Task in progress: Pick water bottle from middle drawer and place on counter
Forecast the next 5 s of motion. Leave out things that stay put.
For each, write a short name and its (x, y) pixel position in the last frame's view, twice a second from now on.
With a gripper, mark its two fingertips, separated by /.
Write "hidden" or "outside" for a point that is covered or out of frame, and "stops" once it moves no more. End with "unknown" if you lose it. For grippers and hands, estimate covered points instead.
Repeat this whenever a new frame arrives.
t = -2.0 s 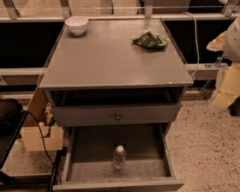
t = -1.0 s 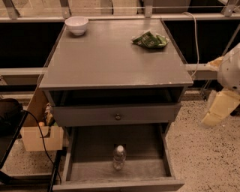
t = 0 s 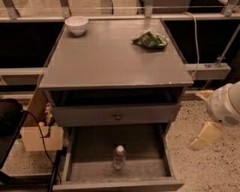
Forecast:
white robot gripper with yellow fingers: (196, 93)/(188, 148) (189, 104)/(183, 155) (187, 109)/(180, 158) (178, 116)/(169, 162) (168, 120)/(159, 164) (166, 121)/(159, 165) (164, 123)/(159, 168) (158, 127)/(157, 172) (154, 129)/(154, 172) (149, 132)/(149, 173) (148, 133)/(149, 174)

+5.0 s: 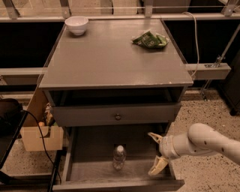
white robot gripper with yellow fingers: (148, 133)/(149, 174) (143, 134)/(144, 172) (138, 132)/(139, 170) (131, 133)/(133, 172) (125, 135)/(128, 174) (124, 137)/(127, 176) (120, 141)/(123, 179) (119, 141)/(121, 179) (119, 141)/(119, 178) (119, 141)/(118, 178) (119, 140)/(116, 178)

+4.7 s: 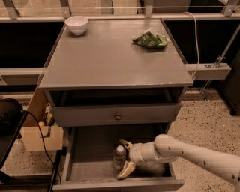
clear plastic water bottle: (119, 158) (119, 158) (119, 158) (119, 158) (118, 157) (118, 157) (118, 157) (118, 157) (117, 155) (118, 149) (119, 143)
white robot gripper with yellow fingers: (120, 141)/(117, 178) (119, 140)/(116, 177) (118, 142)/(114, 175) (116, 146)/(113, 169) (115, 148)/(113, 165) (114, 148)/(112, 164) (114, 148)/(112, 164) (114, 148)/(112, 164) (114, 146)/(111, 163) (115, 139)/(112, 157) (116, 132)/(112, 152)

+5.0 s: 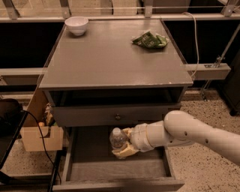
clear plastic water bottle: (119, 143) (121, 135) (123, 127) (126, 113) (130, 95) (129, 93) (128, 83) (126, 70) (123, 59) (120, 56) (119, 55)
white robot gripper with yellow fingers: (116, 132)/(112, 152) (118, 124)/(114, 144) (119, 115)/(115, 136) (122, 101)/(117, 123) (126, 83)/(118, 104) (125, 80)/(118, 102) (124, 71)/(117, 93) (122, 59)/(115, 81) (119, 49)/(113, 69) (117, 47)/(110, 64) (115, 46)/(108, 62)

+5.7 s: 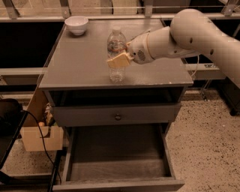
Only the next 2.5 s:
white robot gripper with yellow fingers: (114, 46)/(106, 61) (114, 47)/(106, 62) (114, 47)/(106, 62) (114, 47)/(107, 62) (114, 47)/(107, 61) (116, 41)/(106, 70)

